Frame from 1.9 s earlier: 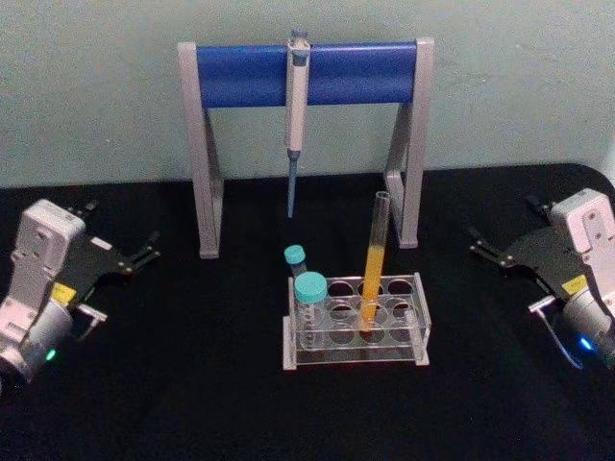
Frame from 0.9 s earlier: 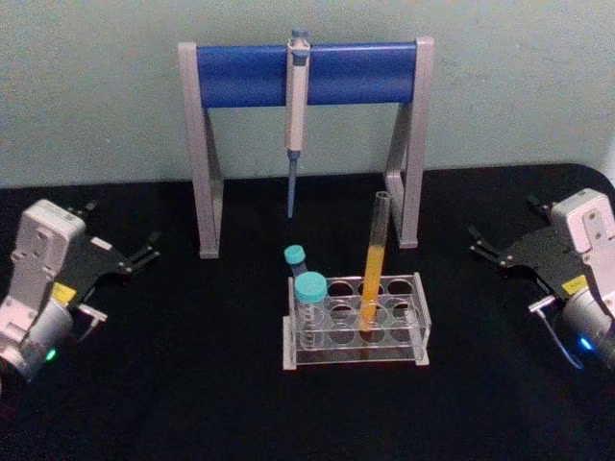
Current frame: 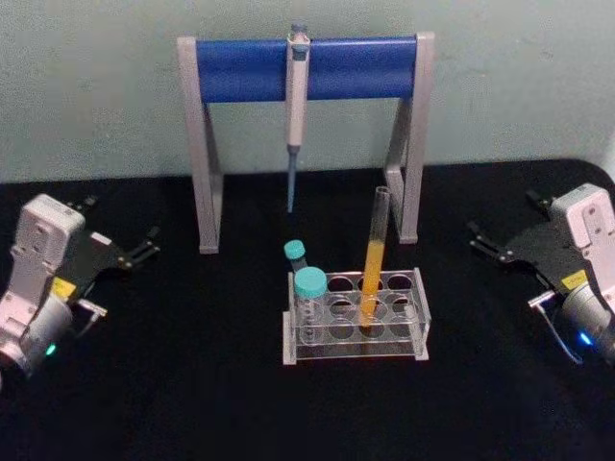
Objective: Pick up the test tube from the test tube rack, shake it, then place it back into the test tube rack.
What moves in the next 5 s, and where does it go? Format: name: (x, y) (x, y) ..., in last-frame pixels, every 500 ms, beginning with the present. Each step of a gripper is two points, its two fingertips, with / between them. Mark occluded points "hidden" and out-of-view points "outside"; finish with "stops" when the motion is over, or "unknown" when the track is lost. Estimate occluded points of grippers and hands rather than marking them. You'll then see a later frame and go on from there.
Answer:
robot's right gripper: (478, 234)/(532, 204) (478, 234)/(532, 204) (471, 245)/(524, 214) (434, 267)/(483, 238) (396, 276)/(439, 251) (361, 267)/(401, 243) (348, 261)/(388, 238) (349, 263)/(389, 239) (353, 259)/(382, 242) (364, 254)/(375, 247) (365, 253)/(375, 248)

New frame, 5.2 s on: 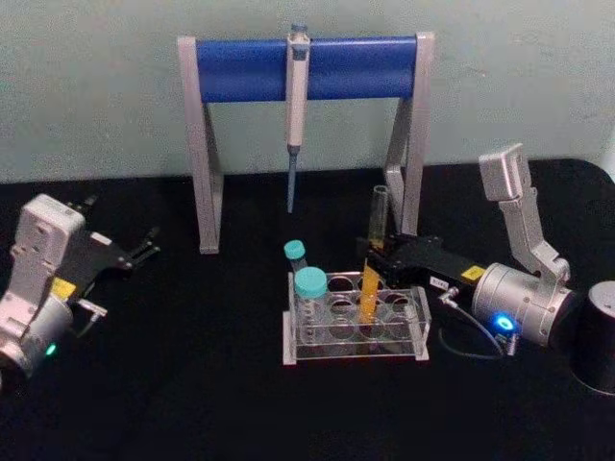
glass test tube with orange liquid: (374, 255) (373, 247) (378, 222) (382, 202) (386, 182) (401, 198) (383, 203) (387, 176) (396, 188) (381, 218) (376, 185)
robot's right gripper: (365, 251)/(375, 245) (363, 246)/(373, 238) (369, 219)/(379, 210) (369, 184)/(380, 175) (368, 177)/(380, 169) (396, 203)/(407, 195) (358, 200)/(369, 192) (380, 165)/(392, 159) (400, 185)/(413, 178) (373, 222)/(384, 213) (362, 180)/(374, 172)

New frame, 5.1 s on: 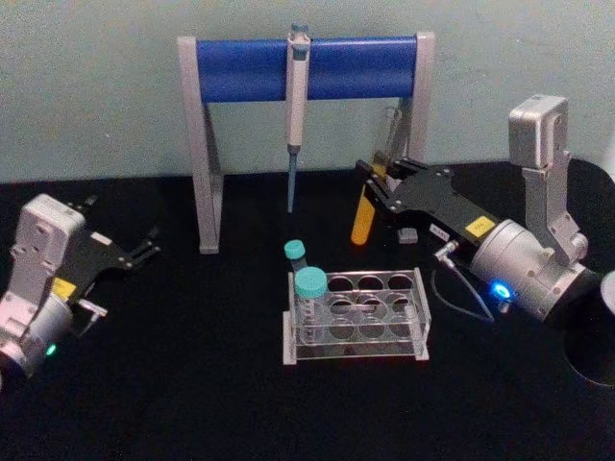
glass test tube with orange liquid: (376, 176) (385, 174) (396, 180) (397, 212) (368, 208) (382, 176) (386, 179) (385, 180) (385, 180) (385, 179) (383, 194)
robot's right gripper: (366, 174)/(378, 167) (376, 172)/(388, 165) (389, 175)/(401, 167) (384, 224)/(395, 214) (353, 200)/(364, 191) (374, 173)/(386, 166) (376, 173)/(389, 166) (374, 174)/(387, 166) (375, 175)/(387, 167) (375, 174)/(387, 166) (373, 186)/(385, 178)

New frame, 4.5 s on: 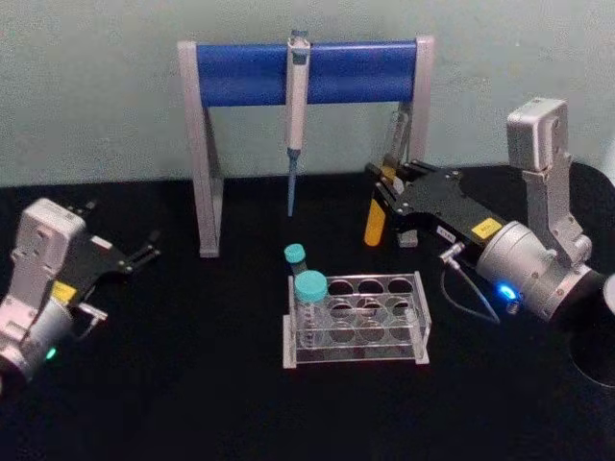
glass test tube with orange liquid: (385, 179) (383, 194) (381, 209) (380, 216) (376, 226) (375, 235) (376, 249) (375, 261) (373, 265) (371, 263) (369, 259)
robot's right gripper: (375, 174)/(387, 166) (373, 186)/(385, 178) (368, 211)/(379, 202) (368, 217)/(378, 208) (367, 225)/(377, 216) (366, 236)/(377, 227) (367, 249)/(377, 241) (365, 259)/(375, 251) (364, 261)/(374, 253) (364, 261)/(374, 253) (352, 268)/(383, 244)

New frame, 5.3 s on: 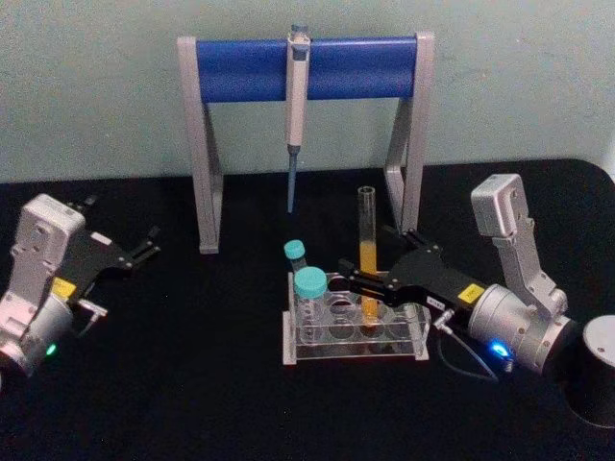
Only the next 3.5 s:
robot's right gripper: (347, 273)/(388, 240) (363, 269)/(406, 235) (439, 247)/(494, 222) (451, 275)/(505, 257) (438, 296)/(490, 277) stops

